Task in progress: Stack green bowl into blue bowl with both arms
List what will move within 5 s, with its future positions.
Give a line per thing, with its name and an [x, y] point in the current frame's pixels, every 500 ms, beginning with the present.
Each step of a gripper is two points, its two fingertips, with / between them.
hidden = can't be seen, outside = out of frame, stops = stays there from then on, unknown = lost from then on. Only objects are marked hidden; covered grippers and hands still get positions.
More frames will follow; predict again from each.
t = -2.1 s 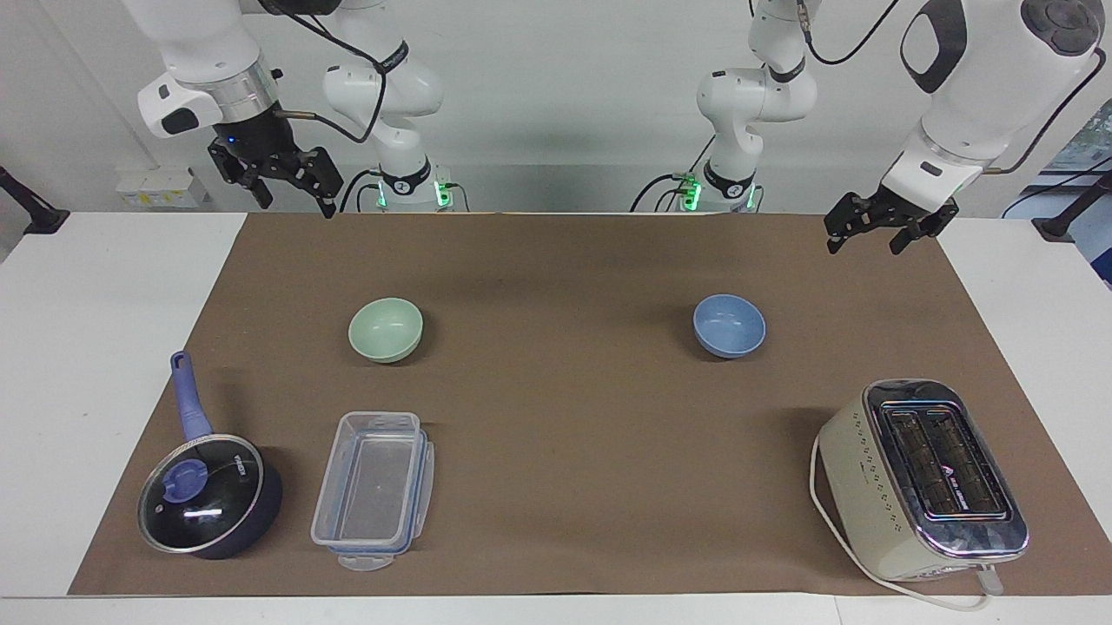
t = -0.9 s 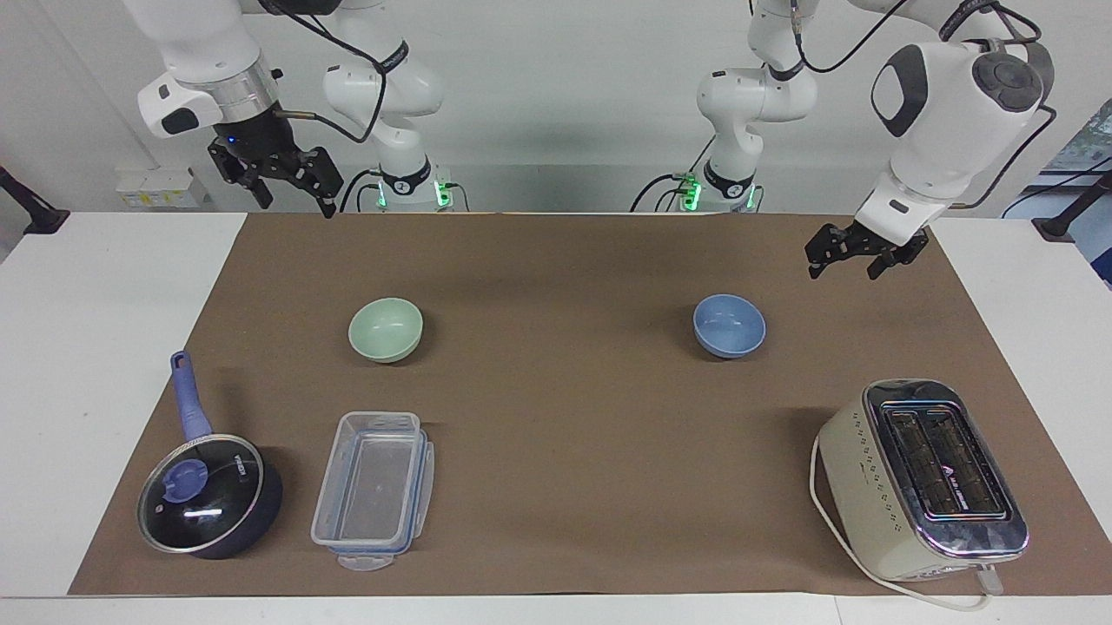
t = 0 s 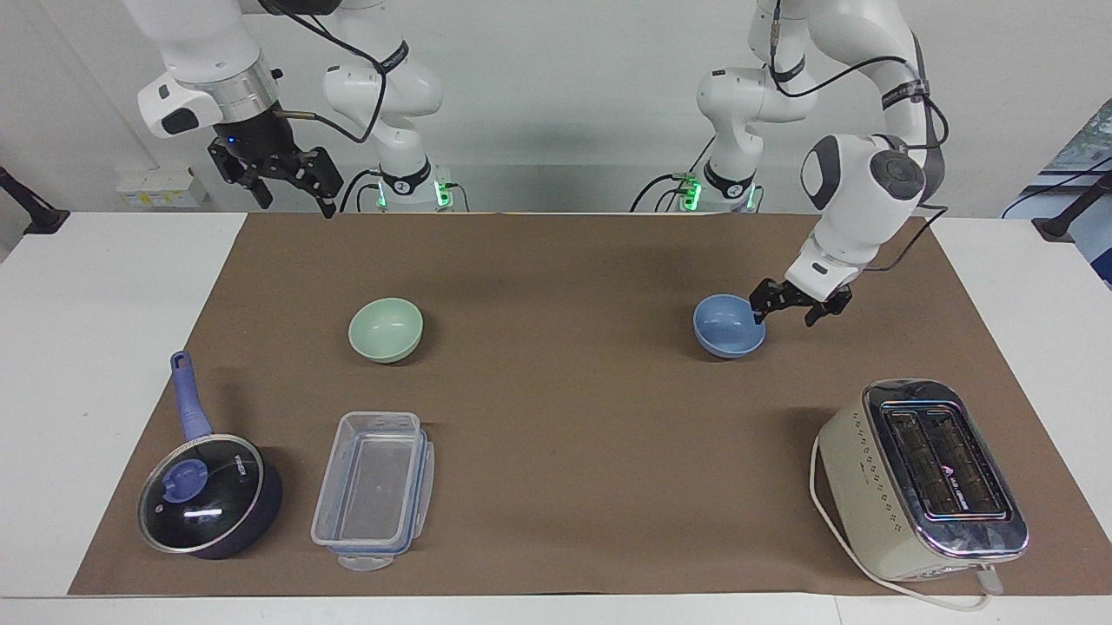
blue bowl: [730, 325] [724, 325] [719, 323] [704, 316] [647, 307] [588, 302] [575, 300] stops
robot's left gripper: [758, 320]/[805, 321] [728, 328]/[765, 331] [746, 331]/[747, 331] [747, 320]/[749, 320] [652, 304]/[654, 304] [602, 303]/[606, 303] [636, 314]/[677, 313] [738, 323]/[785, 322] [813, 298]/[866, 300] [831, 272]/[888, 273] [830, 273]/[888, 274]
robot's right gripper: [270, 204]/[329, 214] [270, 204]/[329, 214] [269, 204]/[328, 214] [270, 204]/[329, 214] [268, 204]/[327, 214] [269, 204]/[328, 213] [269, 204]/[327, 213] [270, 232]/[330, 237] [290, 296]/[344, 299] [324, 335]/[371, 337] [337, 342]/[381, 343]

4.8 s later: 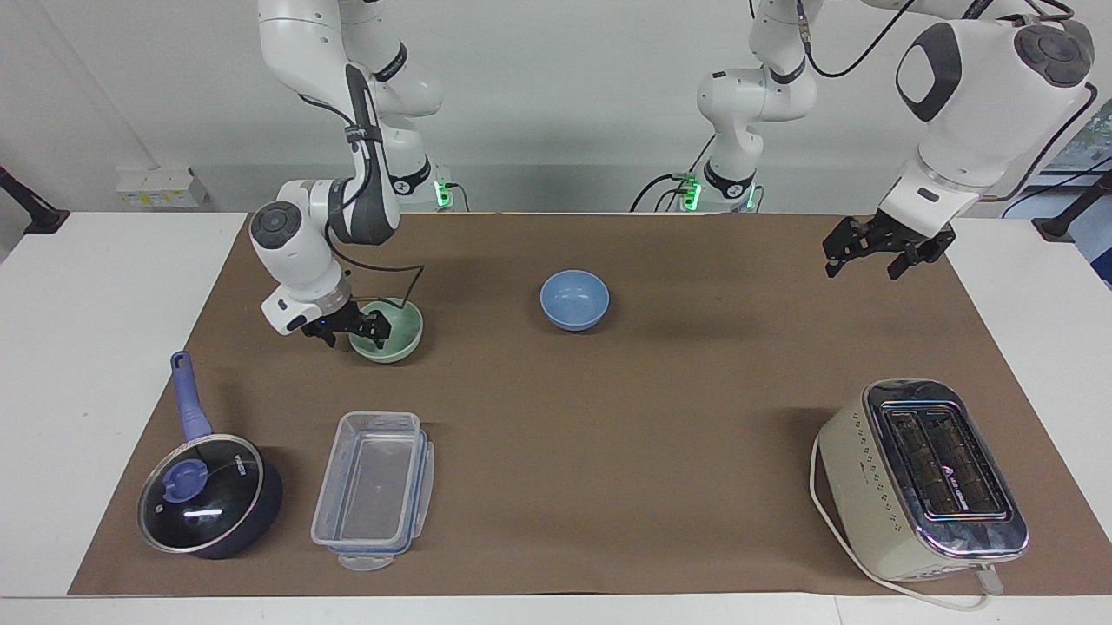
green bowl: [386, 330] [386, 330] [387, 330] [400, 321] [455, 298] [527, 281] [569, 278] [574, 285] [575, 287] stops
robot's right gripper: [335, 343]/[380, 345] [336, 342]/[381, 342] [342, 341]/[370, 340] [357, 330]/[359, 330] [422, 306]/[424, 305] [508, 287]/[510, 286] [532, 289]/[534, 289] [540, 296]/[542, 295] [541, 297]/[543, 297] [536, 298]/[547, 296] [526, 295]/[555, 288]

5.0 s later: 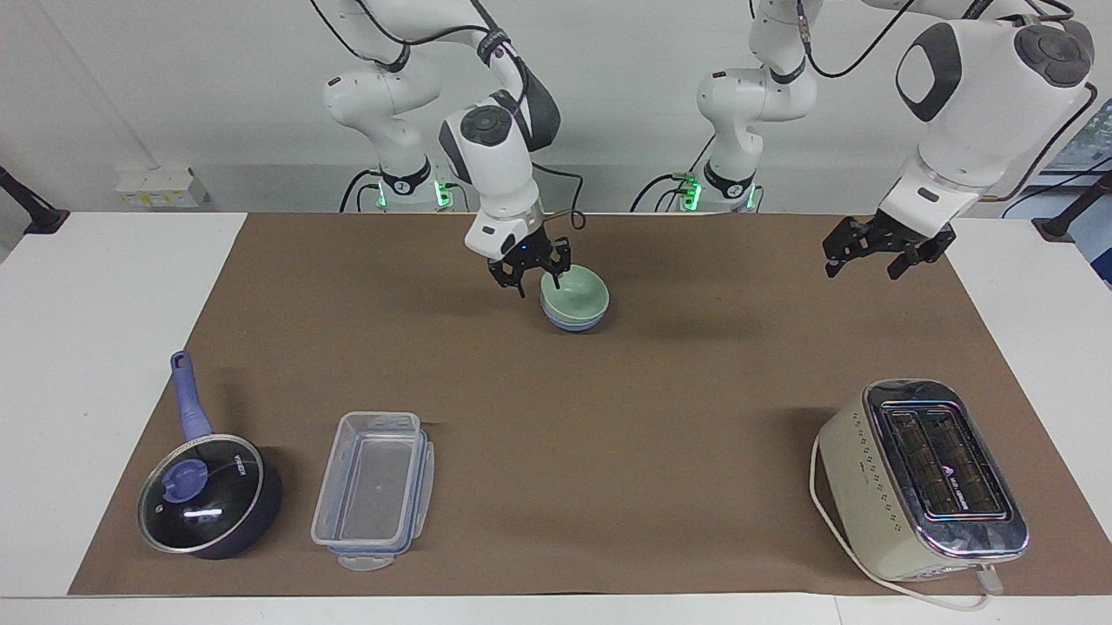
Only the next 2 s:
robot's right gripper: [525, 295]/[554, 288] [414, 277]/[467, 273] [319, 226]/[378, 231] [279, 213]/[339, 222] [282, 214]/[342, 223]

